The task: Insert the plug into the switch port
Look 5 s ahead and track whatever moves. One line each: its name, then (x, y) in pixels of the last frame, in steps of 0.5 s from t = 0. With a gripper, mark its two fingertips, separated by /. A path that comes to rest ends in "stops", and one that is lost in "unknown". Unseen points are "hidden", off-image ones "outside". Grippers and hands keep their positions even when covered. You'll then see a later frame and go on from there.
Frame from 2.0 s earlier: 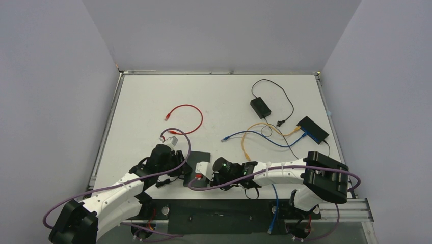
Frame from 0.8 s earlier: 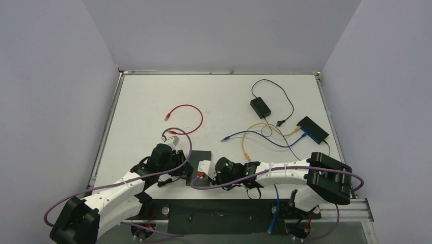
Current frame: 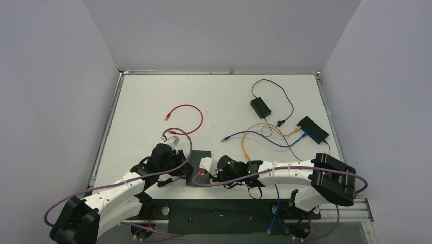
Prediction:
robot's right gripper: (218, 178)/(219, 175) (217, 179)/(218, 176) (217, 180)/(218, 177) (217, 180)/(218, 177) (217, 180)/(218, 177) (214, 182)/(215, 180) (213, 182)/(214, 179) (212, 183)/(213, 181) (212, 184)/(213, 181) (209, 186)/(210, 183) (210, 180)/(211, 178)

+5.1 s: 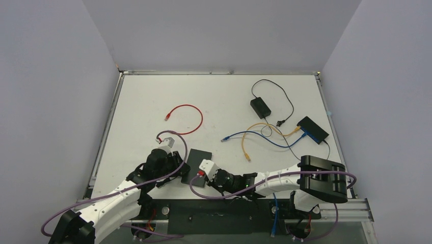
dark grey network switch: (196, 169) (196, 167) (196, 165) (194, 162) (193, 161) (203, 165) (216, 171) (218, 172) stops
blue ethernet cable: (256, 196) (255, 196) (255, 195) (253, 193) (253, 192) (259, 191) (267, 191) (269, 192) stops
small black wall adapter with cord: (163, 172) (163, 172) (162, 171) (162, 171) (161, 171) (167, 170) (174, 169) (176, 170) stops
robot's left gripper: (186, 168)/(190, 167) (186, 166)/(190, 166) (185, 165)/(189, 165) (184, 163)/(187, 162) (182, 161)/(186, 160) (182, 160)/(186, 159) (198, 168)/(200, 168) (202, 180)/(204, 180) (196, 175)/(201, 175) (188, 164)/(196, 164) (175, 150)/(185, 148)
robot's right gripper: (210, 179)/(211, 177) (209, 179)/(210, 176) (209, 175)/(210, 173) (206, 172)/(208, 170) (204, 170)/(206, 168) (204, 170)/(205, 167) (180, 145)/(181, 143) (174, 130)/(175, 128) (202, 132)/(210, 125) (218, 127)/(238, 119) (200, 119)/(217, 115)

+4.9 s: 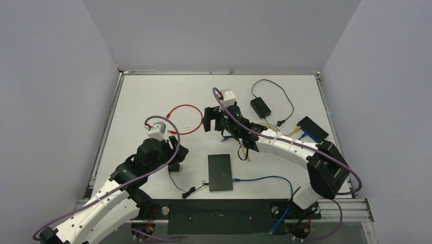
red ethernet cable: (185, 119) (185, 119) (185, 119) (185, 119) (186, 121) (195, 127) (211, 135) (218, 141) (223, 146) (227, 152) (227, 153)
robot's left gripper: (177, 151)/(187, 150) (167, 150)/(178, 148) (166, 149)/(176, 147) (167, 149)/(177, 147) (166, 150)/(177, 148) (165, 150)/(176, 148) (169, 149)/(179, 147) (184, 146)/(193, 144) (197, 154)/(203, 153) (199, 158)/(203, 157) (200, 160)/(204, 159)
robot's right gripper: (203, 121)/(220, 115) (184, 124)/(198, 120) (174, 134)/(184, 126) (173, 137)/(181, 130) (175, 137)/(176, 135) (182, 139)/(183, 138) (195, 133)/(196, 132) (207, 148)/(209, 146) (212, 159)/(213, 158) (212, 164)/(213, 162) (212, 166)/(213, 164)

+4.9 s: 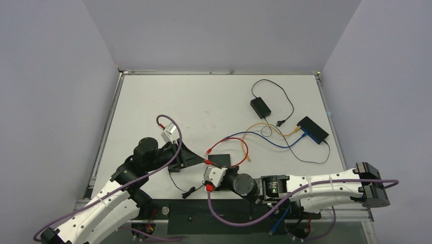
red ethernet cable: (227, 152) (226, 154) (227, 154) (228, 156) (229, 158) (229, 159) (229, 157) (233, 154) (261, 149) (264, 153) (258, 154)
robot's left gripper: (200, 160)/(204, 159) (201, 161)/(203, 160) (203, 161)/(204, 161) (203, 163)/(204, 163) (204, 163)/(205, 163) (204, 164)/(205, 164) (204, 164)/(205, 164) (202, 163)/(206, 164) (198, 158)/(204, 158) (196, 161)/(202, 161) (191, 160)/(197, 159)
robot's right gripper: (212, 166)/(213, 164) (211, 166)/(212, 165) (211, 167)/(213, 164) (213, 166)/(216, 158) (207, 173)/(210, 163) (208, 170)/(211, 161) (208, 168)/(210, 164) (211, 166)/(212, 163) (235, 150)/(237, 148) (242, 158)/(244, 156) (240, 170)/(241, 168)

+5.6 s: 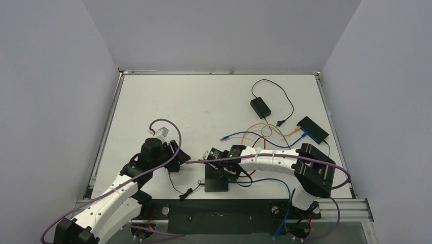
dark grey network switch: (217, 173) (202, 175) (197, 173) (197, 172) (200, 170) (199, 169) (199, 169) (198, 169) (198, 169) stops
red ethernet cable: (250, 156) (241, 159) (238, 158) (246, 157) stops
blue ethernet cable: (270, 197) (260, 198) (256, 194) (256, 194) (259, 199) (255, 200) stops
robot's left gripper: (183, 159)/(189, 157) (180, 163)/(187, 160) (179, 167)/(186, 164) (186, 165)/(192, 163) (191, 159)/(196, 158) (192, 157)/(196, 156) (190, 156)/(195, 155) (190, 158)/(194, 157) stops
robot's right gripper: (234, 177)/(236, 174) (217, 175)/(219, 173) (212, 172)/(214, 169) (222, 171)/(224, 169) (219, 175)/(221, 173) (217, 176)/(219, 173) (216, 173)/(218, 171) (216, 172)/(218, 170) (216, 172)/(217, 170) (215, 174)/(216, 172) (214, 175)/(215, 173)

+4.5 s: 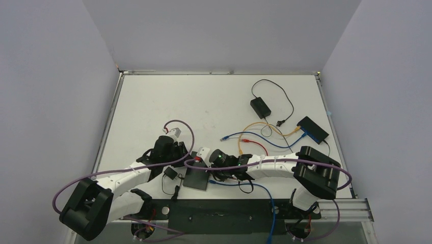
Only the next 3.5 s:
dark grey network switch: (198, 171) (197, 172) (196, 170) (194, 159) (194, 139) (193, 120) (193, 111) (193, 111)
red ethernet cable: (245, 160) (245, 160) (244, 159) (242, 152) (236, 138) (231, 124) (228, 118) (228, 118)
blue ethernet cable: (254, 201) (254, 202) (253, 201) (248, 194) (237, 178) (226, 163) (221, 156) (221, 156)
small black wall adapter with cord: (171, 178) (171, 179) (170, 178) (170, 171) (170, 155) (171, 139) (171, 132) (171, 132)
robot's left gripper: (190, 160)/(194, 160) (191, 161)/(195, 161) (188, 164)/(193, 163) (180, 150)/(190, 148) (171, 149)/(183, 146) stops
robot's right gripper: (215, 174)/(216, 172) (214, 175)/(215, 173) (214, 175)/(215, 173) (211, 159)/(212, 157) (205, 133)/(207, 132) (202, 121)/(204, 120) (203, 122)/(211, 118) (209, 110)/(223, 104)

